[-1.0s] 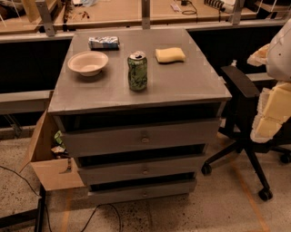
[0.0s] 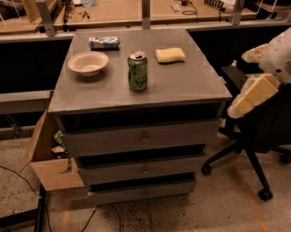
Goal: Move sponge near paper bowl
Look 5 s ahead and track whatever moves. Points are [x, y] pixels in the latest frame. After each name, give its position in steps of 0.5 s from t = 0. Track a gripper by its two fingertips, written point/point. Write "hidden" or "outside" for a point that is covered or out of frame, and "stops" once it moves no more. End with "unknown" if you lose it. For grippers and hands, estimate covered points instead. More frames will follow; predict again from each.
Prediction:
yellow sponge: [170, 55] [170, 55] [170, 55] [170, 55] [170, 55] [170, 55] [170, 55] [170, 55] [170, 55] [167, 53] [158, 50]
robot gripper: [231, 114]/[243, 57] [213, 98]/[228, 73] [202, 86]/[218, 74] [196, 77]/[211, 67] [190, 68]/[204, 61] [185, 64]/[199, 57] [178, 64]/[191, 57] [173, 62]/[186, 54] [171, 60]/[183, 52] [171, 59]/[179, 52] [164, 55]/[171, 48]

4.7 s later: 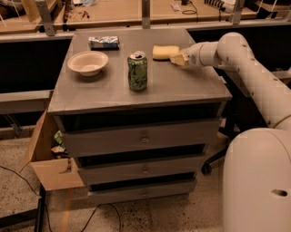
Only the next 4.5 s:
yellow sponge: [166, 53] [155, 48] [143, 43] [132, 50] [121, 56] [116, 61] [115, 65] stops
white paper bowl: [88, 63] [88, 63] [88, 63] [88, 63] [87, 63] [80, 64] stops
robot gripper: [171, 58]/[178, 52] [161, 53]/[167, 46] [151, 48]/[157, 40] [141, 53]/[145, 44] [130, 59]/[134, 49] [126, 63]/[131, 50] [124, 69]/[136, 45] [132, 62]/[150, 42] [150, 53]/[167, 40] [161, 48]/[179, 38]

